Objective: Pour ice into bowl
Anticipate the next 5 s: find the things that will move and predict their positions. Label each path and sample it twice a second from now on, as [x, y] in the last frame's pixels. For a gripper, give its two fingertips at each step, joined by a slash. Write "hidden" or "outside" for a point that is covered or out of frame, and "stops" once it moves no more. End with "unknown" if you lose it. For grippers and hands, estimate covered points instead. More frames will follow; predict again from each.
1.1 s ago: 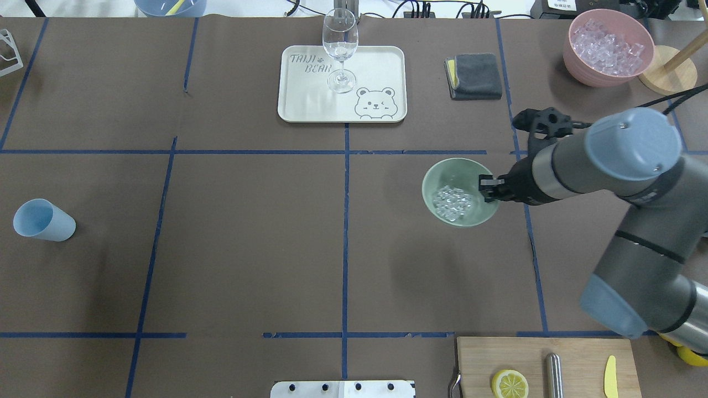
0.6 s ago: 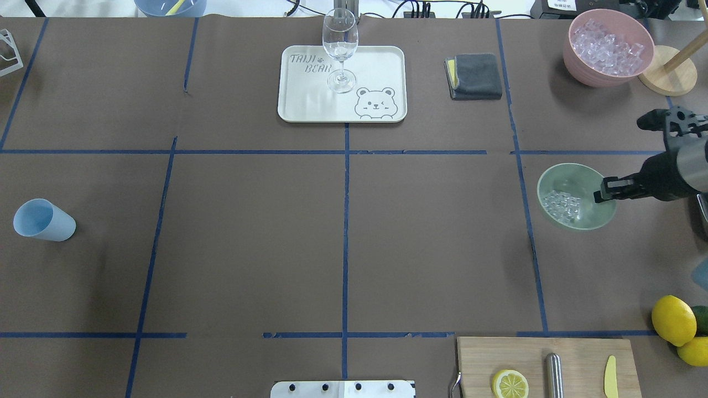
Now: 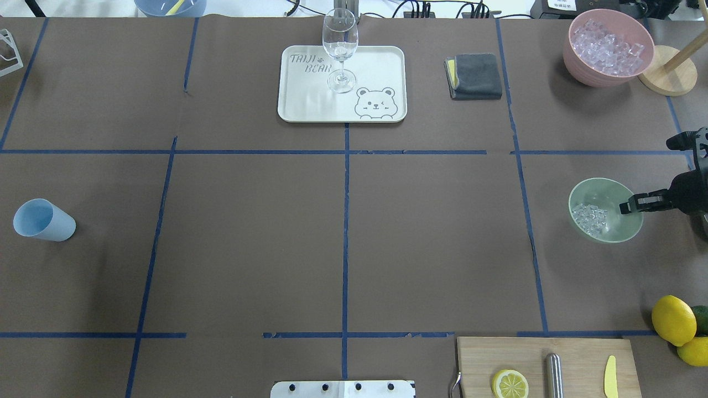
green bowl with ice: [605, 210] [600, 216] [595, 221] stops
robot's right gripper: [623, 209]/[624, 209] [619, 216]/[621, 216] [612, 220]/[614, 220] [602, 220]/[617, 218] [640, 190]/[671, 192] [695, 172]/outside outside outside outside outside outside

